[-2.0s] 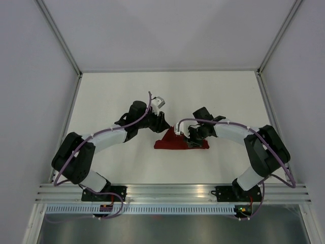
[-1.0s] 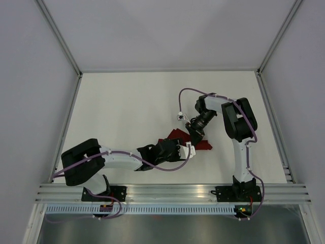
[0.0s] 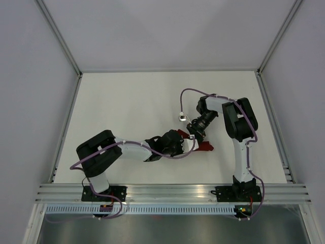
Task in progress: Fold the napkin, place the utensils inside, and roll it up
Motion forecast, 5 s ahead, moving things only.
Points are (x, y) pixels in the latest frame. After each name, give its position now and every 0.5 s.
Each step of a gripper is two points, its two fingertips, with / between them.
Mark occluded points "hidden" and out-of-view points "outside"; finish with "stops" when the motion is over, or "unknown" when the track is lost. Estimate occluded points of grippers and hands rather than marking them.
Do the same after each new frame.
robot's left gripper: (182, 147)/(182, 148) (183, 145)/(183, 146) (183, 144)/(184, 144) (184, 146)/(184, 147) (183, 146)/(184, 148) (177, 127)/(180, 131) (164, 123)/(169, 128) (175, 136)/(180, 144) (182, 135)/(185, 144) (185, 139)/(186, 148) (184, 142)/(185, 147)
robot's right gripper: (192, 149)/(192, 147) (194, 141)/(196, 134) (199, 137)/(203, 126) (192, 152)/(193, 138) (192, 146)/(192, 144) (190, 145)/(190, 143) (189, 141)/(189, 139) (188, 141)/(188, 139) (188, 144)/(188, 143) stops

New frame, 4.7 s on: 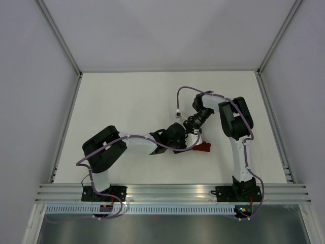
dark red napkin: (186, 145) (186, 143) (182, 135) (184, 129) (187, 124) (189, 121) stops
robot's left gripper: (184, 140)/(185, 147) (184, 141)/(185, 145) (182, 135)/(183, 137) (184, 129)/(186, 130) (189, 124)/(191, 124) (189, 121)/(192, 120) (190, 120)/(194, 119) (189, 119)/(195, 118) (185, 120)/(191, 120) (182, 122)/(188, 122) (181, 119)/(188, 119)
robot's right gripper: (188, 145)/(189, 145) (188, 145)/(189, 143) (192, 121)/(197, 116) (199, 115)/(205, 111) (199, 116)/(206, 113) (195, 112)/(202, 110) (191, 111)/(198, 110) (190, 110)/(196, 109) (190, 110)/(196, 108) (188, 109)/(196, 107) (188, 107)/(198, 105)

